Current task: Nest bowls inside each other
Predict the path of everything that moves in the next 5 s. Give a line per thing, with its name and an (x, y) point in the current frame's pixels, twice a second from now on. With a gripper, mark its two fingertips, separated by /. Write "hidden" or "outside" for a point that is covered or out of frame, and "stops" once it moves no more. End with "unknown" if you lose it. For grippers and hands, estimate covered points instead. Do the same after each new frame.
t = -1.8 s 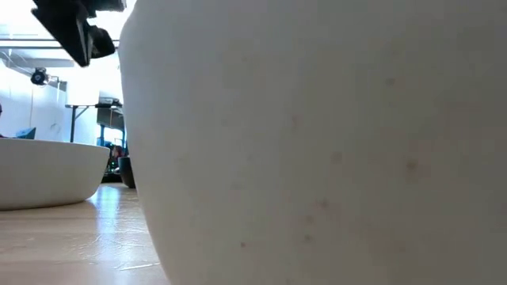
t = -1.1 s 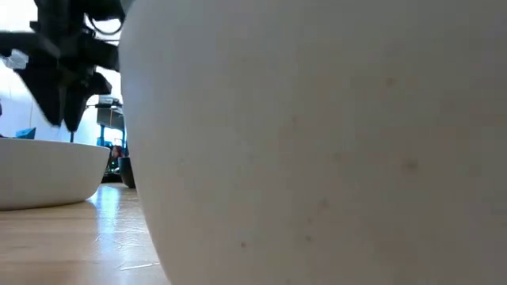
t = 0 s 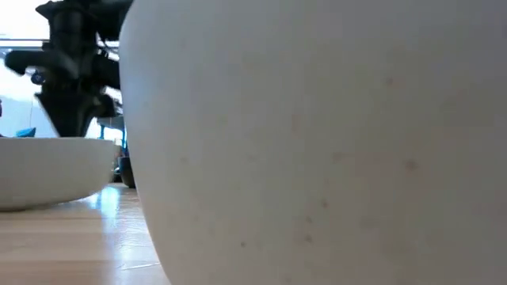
beige bowl: (26, 173) (83, 97) hidden hidden hidden hidden hidden hidden hidden hidden hidden
left gripper: (70, 158)/(77, 158) (105, 83)/(111, 82) outside outside outside outside outside outside outside outside outside

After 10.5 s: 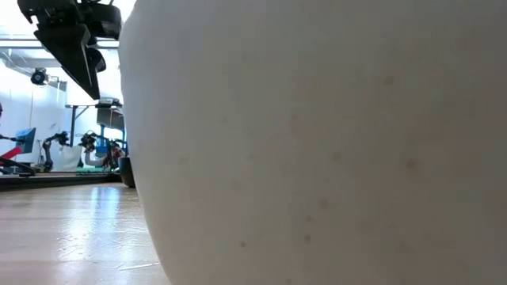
left gripper: (94, 100)/(100, 98) (95, 101)/(100, 100) (92, 102)/(96, 101) (88, 103)/(93, 102) stops

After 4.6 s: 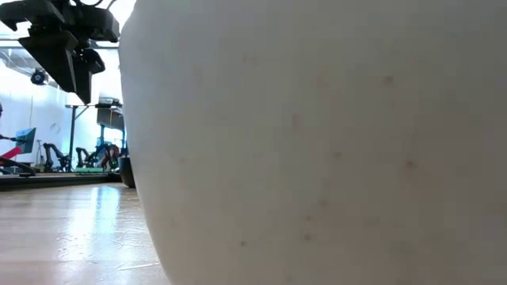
speckled white bowl: (349, 142) (346, 142) (332, 140) (393, 111) (444, 21) (405, 2) (344, 1) (283, 0) (280, 24) (300, 63) (293, 75)
left gripper: (85, 105)/(90, 103) (88, 104)/(94, 102) (89, 105)/(94, 103) (86, 107)/(94, 108) (76, 112)/(93, 118) (89, 107)/(104, 113) (108, 101)/(118, 103) (127, 95)/(132, 93) (109, 102)/(114, 101) (94, 107)/(99, 106) (94, 108)/(98, 107)
right gripper: outside outside outside outside outside outside outside outside outside (301, 63)/(306, 62) (296, 79)/(300, 77)

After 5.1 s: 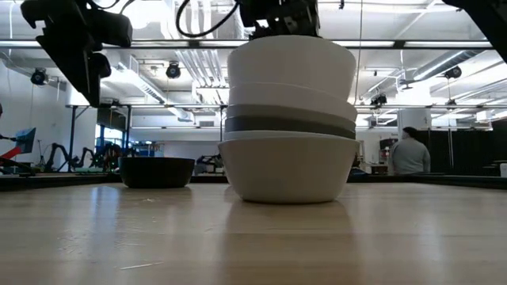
beige bowl: (290, 136) (285, 137) (281, 136) (278, 136) stops
speckled white bowl: (292, 78) (287, 89) (283, 97) (280, 103) (278, 107) (278, 102) stops
wide cream bowl: (288, 169) (284, 168) (280, 168) (277, 168) stops
dark grey bowl: (290, 147) (285, 148) (281, 148) (278, 147) stops
plain white bowl: (292, 118) (286, 118) (282, 118) (279, 117) stops
left gripper: (93, 108)/(98, 107) (94, 108)/(100, 107) (95, 108)/(101, 107) (95, 108)/(100, 107) (94, 108)/(100, 107) (94, 108)/(100, 107) (106, 110)/(112, 109) (134, 102)/(139, 101) (159, 95)/(163, 94) (165, 121)/(172, 119) (173, 155)/(187, 150)
right gripper: (295, 82)/(299, 80) (291, 94)/(295, 92) (288, 102)/(292, 100) (286, 101)/(297, 99) (282, 97)/(300, 95) (280, 90)/(295, 89) (295, 62)/(305, 61) (318, 35)/(323, 36) (337, 26)/(340, 30) (346, 17)/(349, 24) (351, 17)/(353, 23)

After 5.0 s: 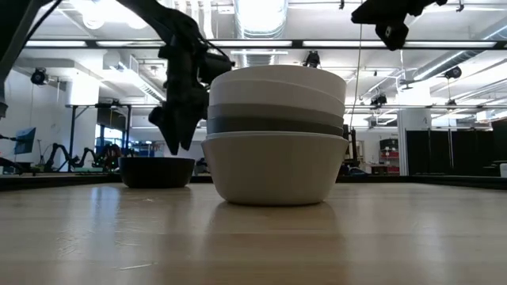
black bowl: (157, 172) (157, 172) (155, 172) (154, 172) (182, 144) (210, 82) (238, 20) (254, 1) (274, 30) (290, 56) (288, 51)
left gripper: (173, 155)/(187, 150) (173, 167)/(182, 163) (165, 171)/(173, 168) (168, 168)/(172, 166) (185, 135)/(189, 133) outside outside outside outside (226, 60)/(233, 56) (221, 58)/(229, 54)
right gripper: (351, 17)/(353, 23) (362, 15)/(364, 21) (365, 12)/(367, 18) (365, 12)/(367, 18) (365, 12)/(367, 18) (364, 12)/(366, 18) (363, 11)/(365, 17) (366, 8)/(368, 14) (367, 19)/(369, 25) (370, 41)/(373, 46) (384, 80)/(388, 86)

